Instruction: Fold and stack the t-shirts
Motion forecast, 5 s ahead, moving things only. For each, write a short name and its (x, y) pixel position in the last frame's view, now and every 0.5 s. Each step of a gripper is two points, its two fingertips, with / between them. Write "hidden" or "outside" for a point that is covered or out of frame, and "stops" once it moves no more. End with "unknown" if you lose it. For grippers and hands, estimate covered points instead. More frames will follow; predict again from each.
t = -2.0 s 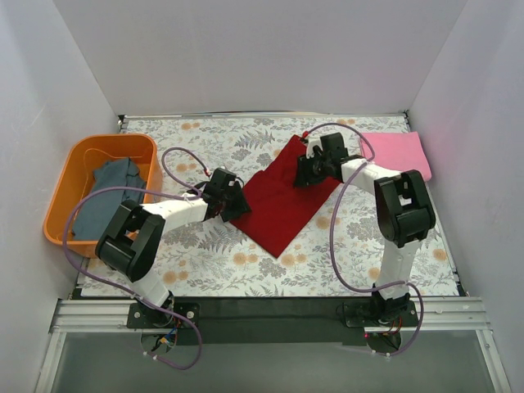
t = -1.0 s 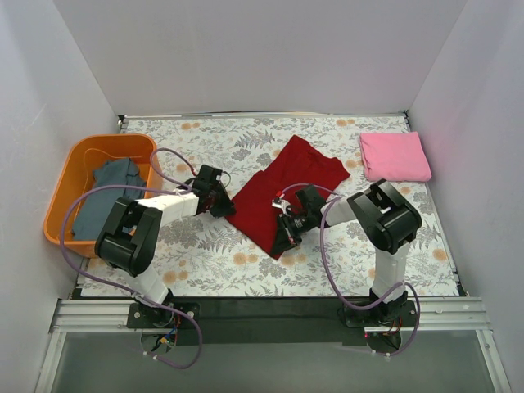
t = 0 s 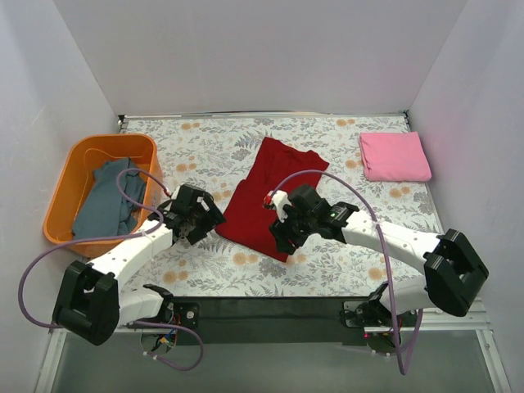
red t-shirt: (272, 199) (272, 199) (272, 199) (269, 202) (264, 210) (258, 221) (255, 225) (257, 223) stops
robot's left gripper: (208, 233)/(224, 221) (211, 237)/(223, 228) (221, 231)/(225, 228) (218, 232)/(218, 232) (191, 225)/(191, 225) (204, 199)/(204, 199) (227, 183)/(227, 183) (244, 180)/(244, 180) (258, 182)/(258, 182) (253, 185)/(261, 182) (240, 190)/(253, 185)
robot's right gripper: (276, 249)/(284, 239) (278, 262)/(283, 250) (279, 262)/(283, 252) (278, 260)/(278, 260) (232, 288)/(232, 288) (243, 264)/(243, 264) (265, 246)/(265, 246) (278, 242)/(278, 242) (289, 242)/(289, 242) (298, 236)/(302, 232) (291, 225)/(296, 221)

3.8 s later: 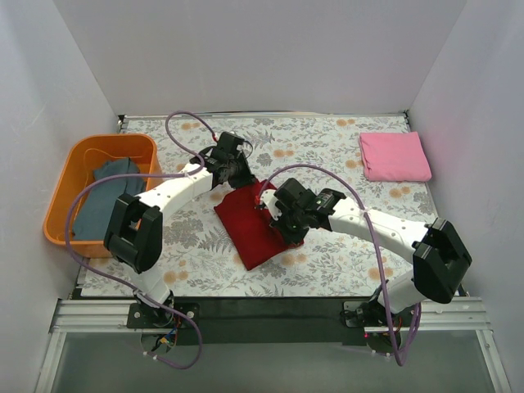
robot's left gripper: (254, 181)/(254, 181) (258, 184)/(258, 184) (243, 185)/(258, 179) (237, 202)/(249, 198) (237, 235)/(248, 228) (219, 211)/(234, 202) (224, 196)/(241, 192) (229, 194)/(243, 192) (241, 193)/(242, 193) (240, 180)/(240, 180) (231, 220)/(231, 220)
robot's right gripper: (285, 242)/(285, 242) (294, 240)/(294, 240) (306, 225)/(313, 220) (276, 243)/(280, 239) (295, 210)/(301, 208) (299, 186)/(307, 183) (300, 196)/(307, 195) (299, 204)/(303, 203) (300, 204)/(301, 204) (299, 189)/(299, 189) (291, 216)/(291, 216)

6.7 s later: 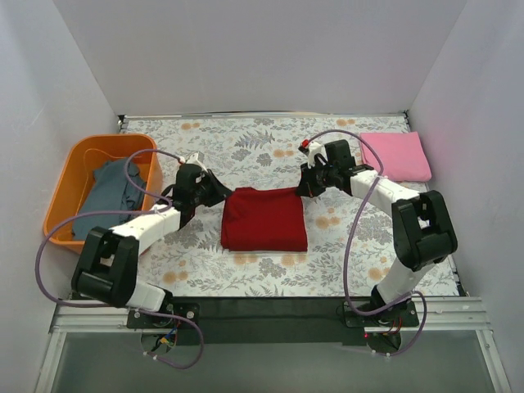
robot's left gripper: (230, 192)/(231, 191) (240, 183)/(241, 183) (241, 181)/(241, 181) (241, 182)/(241, 181) (241, 182)/(241, 182) (241, 182)/(242, 182) (242, 182)/(242, 182) (240, 176)/(240, 176) (236, 203)/(236, 203) (238, 237)/(238, 237) (240, 241)/(240, 241)
robot's right gripper: (296, 192)/(296, 192) (295, 182)/(301, 179) (294, 180)/(299, 177) (295, 183)/(299, 180) (296, 184)/(301, 181) (297, 187)/(302, 184) (299, 185)/(299, 185) (298, 180)/(298, 180) (292, 204)/(292, 204) (296, 239)/(296, 239) (298, 244)/(298, 244)

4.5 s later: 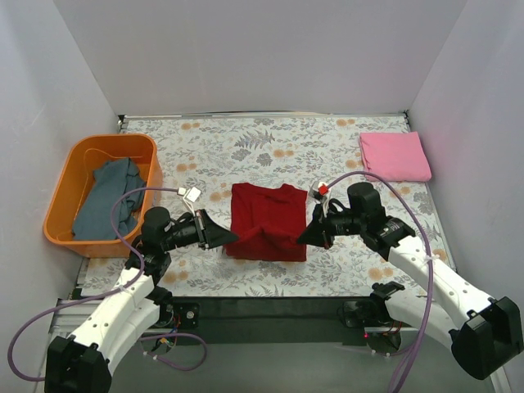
robot's left gripper: (238, 237)/(238, 237) (240, 240)/(240, 241) (238, 237)/(238, 237) (235, 208)/(236, 208) (238, 191)/(238, 191) (236, 188)/(236, 187) (222, 187)/(233, 179) (234, 202)/(243, 197) (229, 226)/(229, 226) (237, 183)/(239, 181) (234, 188)/(236, 186)
robot's right gripper: (296, 239)/(296, 239) (298, 245)/(298, 245) (299, 243)/(299, 243) (300, 211)/(300, 211) (303, 189)/(303, 189) (300, 188)/(300, 188) (295, 181)/(304, 177) (287, 206)/(294, 204) (291, 225)/(296, 225) (281, 178)/(285, 177) (287, 187)/(289, 188)

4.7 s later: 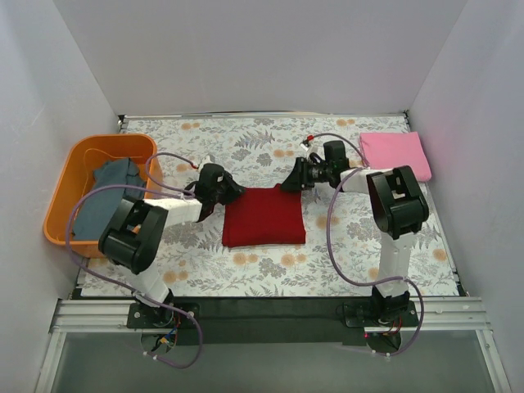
red t-shirt: (264, 215) (264, 216) (264, 216) (263, 217) (261, 218) (260, 219) (260, 219) (260, 219) (260, 219) (266, 213) (294, 190)
robot's left gripper: (242, 190)/(243, 189) (233, 185)/(236, 182) (249, 228)/(250, 227) (241, 236)/(241, 236) (232, 226)/(238, 221) (287, 222)/(301, 230) (294, 241)/(301, 252) (295, 246)/(295, 246) (296, 232)/(296, 232) (300, 233)/(301, 233) (266, 189)/(291, 199)
robot's right gripper: (280, 187)/(284, 187) (287, 188)/(289, 188) (261, 231)/(261, 231) (275, 234)/(275, 234) (293, 224)/(293, 224) (322, 199)/(341, 203) (334, 212)/(354, 220) (329, 215)/(347, 223) (308, 222)/(322, 232) (275, 220)/(280, 223) (299, 190)/(301, 190)

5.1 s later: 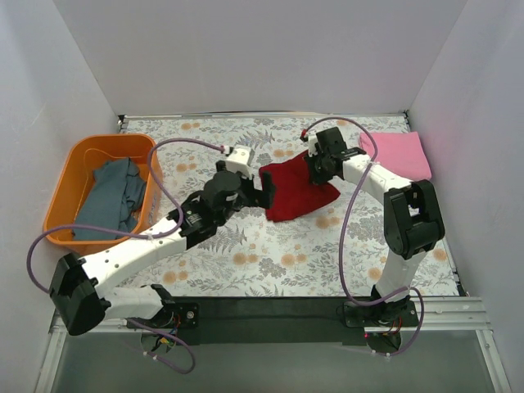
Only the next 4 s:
red t-shirt: (298, 188) (361, 157) (373, 151) (385, 145) (393, 145) (399, 147) stops
robot's left gripper: (248, 180)/(275, 186) (202, 195)/(230, 194) (199, 196)/(228, 196) (199, 198)/(227, 198) (199, 200)/(227, 201) (194, 193)/(223, 191) (152, 176)/(183, 166) (135, 200)/(160, 188) (144, 205)/(169, 192)
robot's right gripper: (312, 180)/(313, 180) (371, 145)/(372, 144) (386, 127)/(387, 126) (401, 130)/(402, 130) (415, 137)/(437, 131) (422, 107)/(459, 110) (438, 154)/(485, 165) (408, 181)/(451, 184) (394, 182)/(436, 181)

